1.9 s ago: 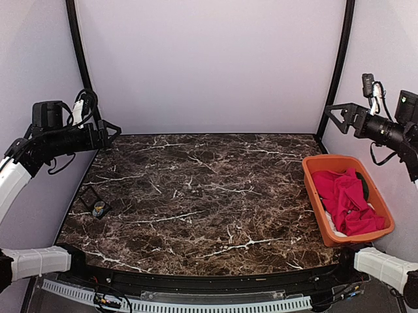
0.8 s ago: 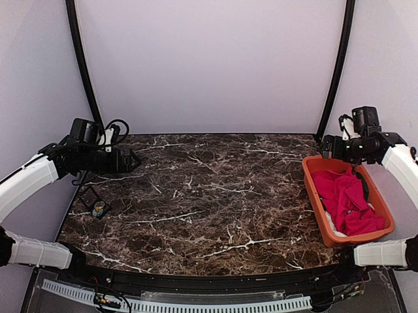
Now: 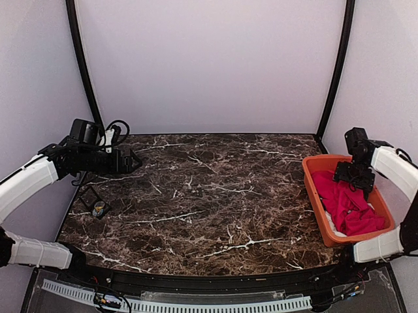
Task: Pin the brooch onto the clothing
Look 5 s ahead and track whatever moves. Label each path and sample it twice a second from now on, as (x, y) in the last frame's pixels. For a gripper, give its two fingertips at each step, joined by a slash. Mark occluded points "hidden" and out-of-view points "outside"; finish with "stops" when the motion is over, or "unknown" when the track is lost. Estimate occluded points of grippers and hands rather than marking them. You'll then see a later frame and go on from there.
red T-shirt: (347, 203) (347, 197) (307, 191) (268, 186) (267, 186) (267, 186) (261, 186) (249, 185) (214, 186) stops
robot's left gripper: (121, 166)/(142, 163) (121, 165)/(141, 162) (115, 160)/(136, 157) (97, 151)/(120, 146) (184, 150)/(207, 151) (217, 172)/(238, 178) (219, 177)/(230, 181) (200, 177)/(201, 177) (167, 182)/(174, 182) (156, 172)/(177, 173) (149, 183)/(171, 185)
robot's right gripper: (340, 179)/(364, 187) (353, 180)/(354, 180) (262, 85)/(262, 85) (220, 131)/(243, 125) (275, 138)/(302, 137) (288, 136)/(314, 138) (285, 137)/(311, 141) (277, 142)/(303, 144) (265, 160)/(290, 157) (242, 211)/(261, 192) (253, 222)/(263, 207)

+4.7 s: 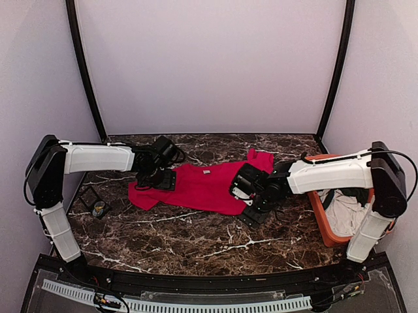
red T-shirt: (214, 186) (214, 186) (214, 186) (213, 187) (210, 189) (206, 191) (203, 192) (199, 194) (196, 196) (193, 198) (189, 199)
robot's left gripper: (149, 182)/(171, 184) (147, 186)/(169, 188) (138, 187)/(161, 188) (136, 192)/(159, 196) (140, 202)/(157, 208) (142, 199)/(155, 202) (153, 200)/(154, 200) (149, 179)/(149, 179) (152, 163)/(152, 163) (150, 157)/(151, 157) (135, 143)/(135, 143)
robot's right gripper: (247, 222)/(263, 201) (255, 217)/(261, 208) (251, 205)/(251, 205) (249, 190)/(256, 182) (249, 187)/(259, 177) (252, 185)/(261, 175) (252, 184)/(263, 172) (240, 217)/(253, 190) (227, 224)/(233, 196) (223, 210)/(227, 197) (228, 170)/(230, 165)

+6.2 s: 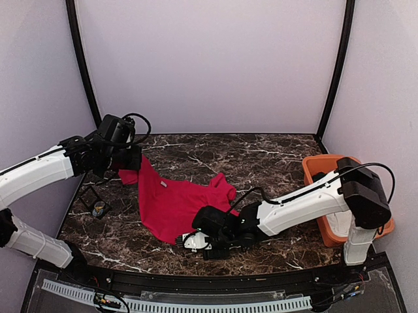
red T-shirt: (181, 203) (180, 203) (182, 207) (195, 212) (193, 211) (190, 209) (189, 208) (187, 205) (184, 202) (187, 205) (192, 208)
robot's left gripper: (136, 156)/(136, 156) (133, 155)/(134, 155) (121, 151)/(121, 151) (131, 162)/(132, 162) (135, 164)/(136, 164) (133, 162)/(134, 162) (131, 162)/(131, 162) (129, 161)/(129, 161) (127, 160)/(128, 160) (128, 168)/(129, 168) (134, 178)/(134, 178)
robot's right gripper: (204, 252)/(203, 234) (201, 245)/(201, 244) (211, 202)/(211, 202) (248, 170)/(248, 170) (234, 184)/(249, 170) (190, 262)/(193, 237) (194, 270)/(198, 248) (199, 261)/(199, 261) (206, 226)/(206, 226) (217, 215)/(217, 215) (207, 238)/(210, 231)

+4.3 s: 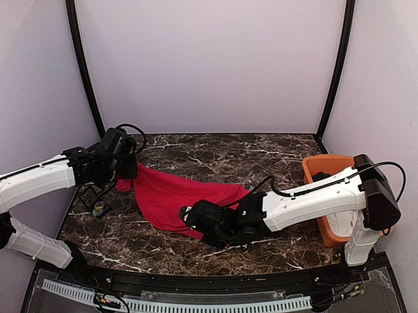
red T-shirt: (184, 202) (190, 207) (193, 209) (193, 209) (197, 189) (205, 155) (204, 175) (210, 190) (218, 203) (219, 211) (219, 211)
robot's left gripper: (127, 164)/(128, 164) (133, 177)/(133, 177) (135, 178)/(136, 178) (135, 178)/(136, 178) (140, 158)/(140, 158) (124, 96)/(125, 96) (114, 118)/(115, 117) (133, 184)/(133, 184) (136, 194)/(145, 197) (143, 194)/(160, 200) (156, 202)/(173, 213)
robot's right gripper: (210, 223)/(210, 223) (210, 230)/(211, 228) (207, 240)/(212, 230) (216, 231)/(218, 226) (221, 197)/(222, 197) (268, 91)/(269, 91) (287, 104)/(288, 103) (288, 141)/(288, 141) (291, 136)/(291, 136) (279, 144)/(279, 144) (279, 144)/(279, 144)

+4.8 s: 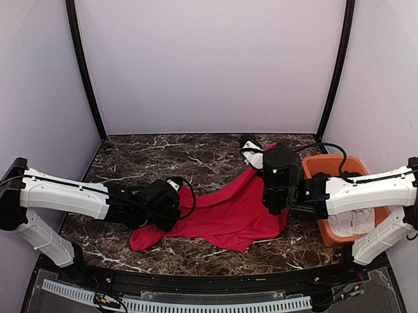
red T-shirt: (219, 211) (219, 211) (219, 210) (202, 187) (202, 152) (224, 129) (207, 100) (204, 162) (208, 194) (209, 199) (209, 205)
robot's left gripper: (159, 202)/(176, 213) (154, 203)/(169, 213) (162, 193)/(163, 194) (132, 121)/(132, 121) (97, 73)/(97, 73) (129, 65)/(129, 65) (115, 41)/(115, 41) (112, 156)/(112, 156) (127, 200)/(128, 201) (122, 183)/(138, 193) (119, 175)/(139, 186)
robot's right gripper: (279, 144)/(279, 144) (279, 144)/(279, 144) (281, 142)/(282, 141) (282, 110)/(282, 110) (299, 75)/(300, 75) (294, 57)/(294, 57) (296, 60)/(297, 60) (281, 183)/(281, 182) (294, 221)/(298, 211) (281, 215)/(291, 190) (280, 199)/(294, 172)

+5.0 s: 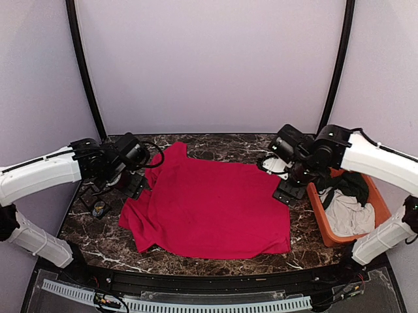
robot's left gripper: (119, 175)/(139, 186) (125, 181)/(143, 188) (134, 189)/(151, 196) (120, 190)/(138, 194) (114, 181)/(134, 182) (130, 166)/(150, 168) (129, 169)/(147, 173) (119, 161)/(136, 165) (131, 129)/(155, 136) (155, 169)/(166, 186) (160, 180)/(167, 196)
robot's right gripper: (280, 199)/(294, 172) (261, 182)/(279, 165) (259, 186)/(278, 172) (272, 183)/(293, 173) (274, 171)/(296, 162) (246, 179)/(267, 165) (249, 196)/(268, 181) (259, 184)/(279, 171) (234, 163)/(249, 143) (225, 191)/(230, 170) (226, 192)/(228, 174)

